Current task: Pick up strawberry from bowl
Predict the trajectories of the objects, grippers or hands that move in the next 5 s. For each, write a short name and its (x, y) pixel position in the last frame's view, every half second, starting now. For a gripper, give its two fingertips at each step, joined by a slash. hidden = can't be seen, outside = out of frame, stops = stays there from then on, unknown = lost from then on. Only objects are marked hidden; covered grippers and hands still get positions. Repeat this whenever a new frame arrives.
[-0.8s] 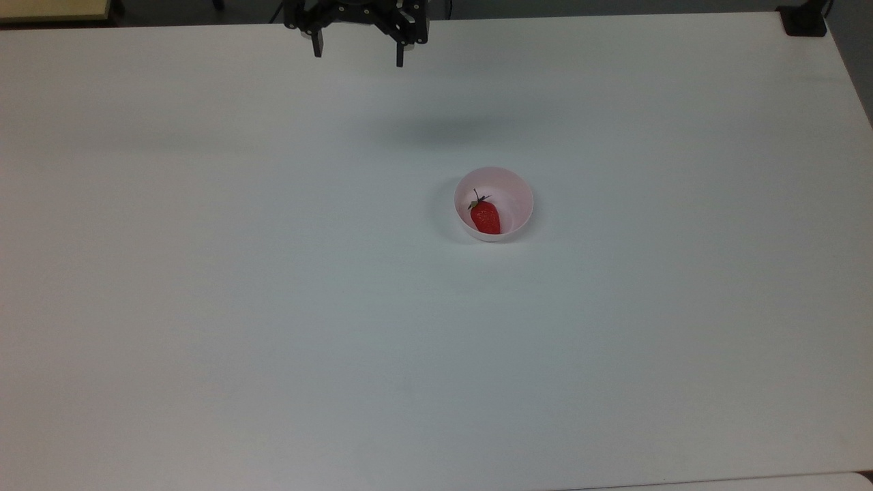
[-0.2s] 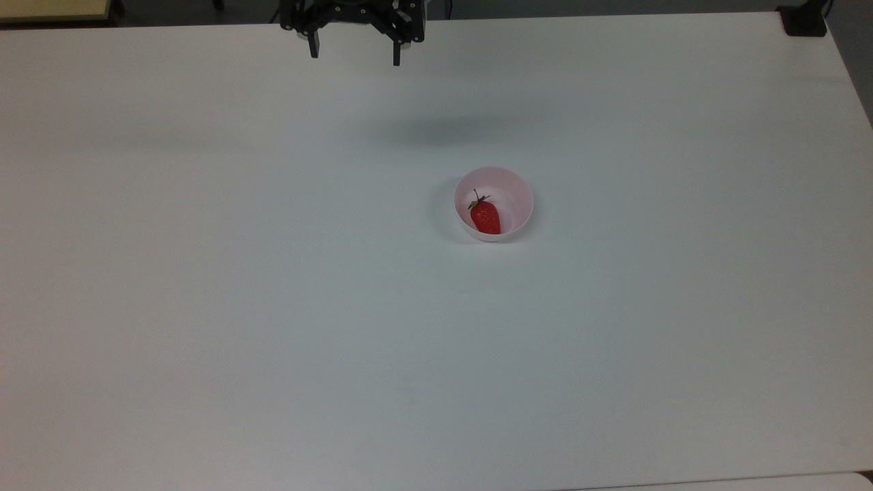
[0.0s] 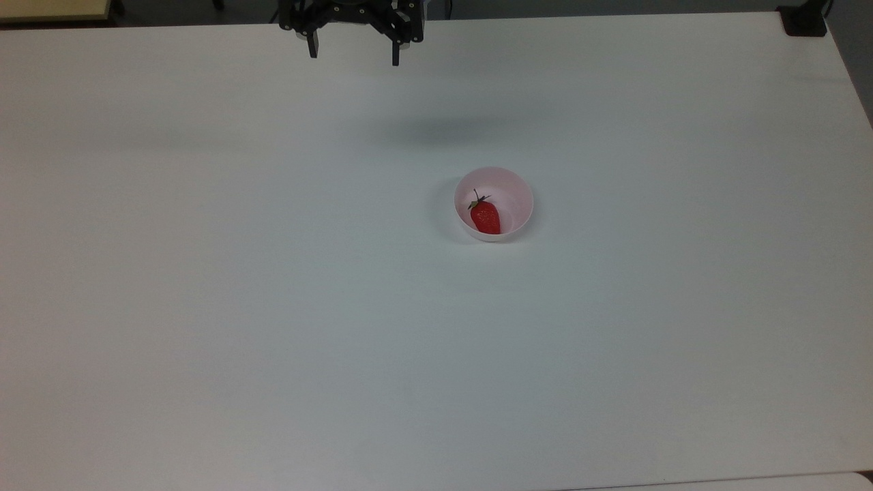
pink translucent bowl: (494, 205) (494, 205) (494, 205) (494, 205) (496, 205) (514, 209) stops
black robot gripper: (312, 57)/(396, 64) (333, 77)/(412, 84) (400, 134)/(465, 144) (440, 177)/(498, 189) (449, 196)/(504, 209) (463, 203)/(514, 217) (463, 203)/(514, 215) (448, 191)/(503, 202) (455, 182)/(512, 194) (485, 197)/(534, 210) (480, 198)/(532, 213)

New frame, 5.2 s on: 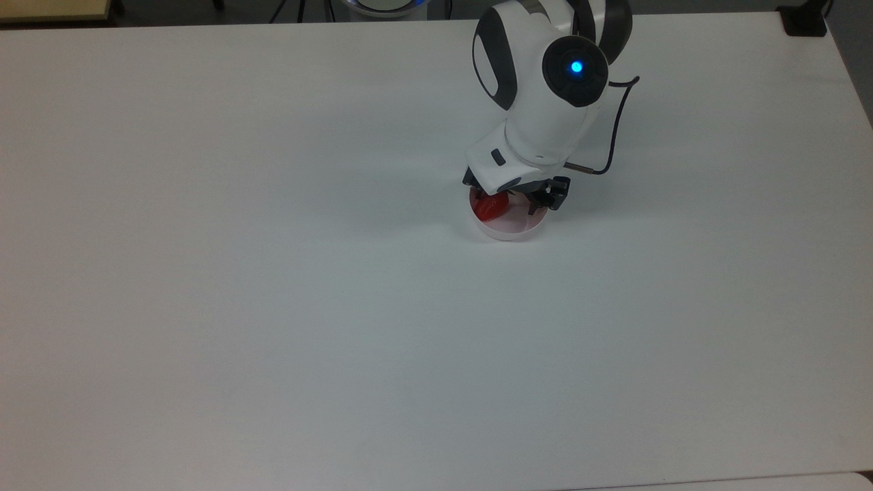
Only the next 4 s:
red strawberry: (492, 203) (492, 201) (500, 203) (498, 195) (490, 183) (426, 182) (300, 200) (267, 193) (243, 190)
black robot gripper: (479, 199)/(531, 214) (478, 198)/(527, 213) (482, 203)/(513, 212) (480, 194)/(510, 202) (471, 181)/(503, 189) (410, 182)/(442, 188) (284, 199)/(318, 206) (248, 170)/(318, 185) (243, 83)/(323, 104)

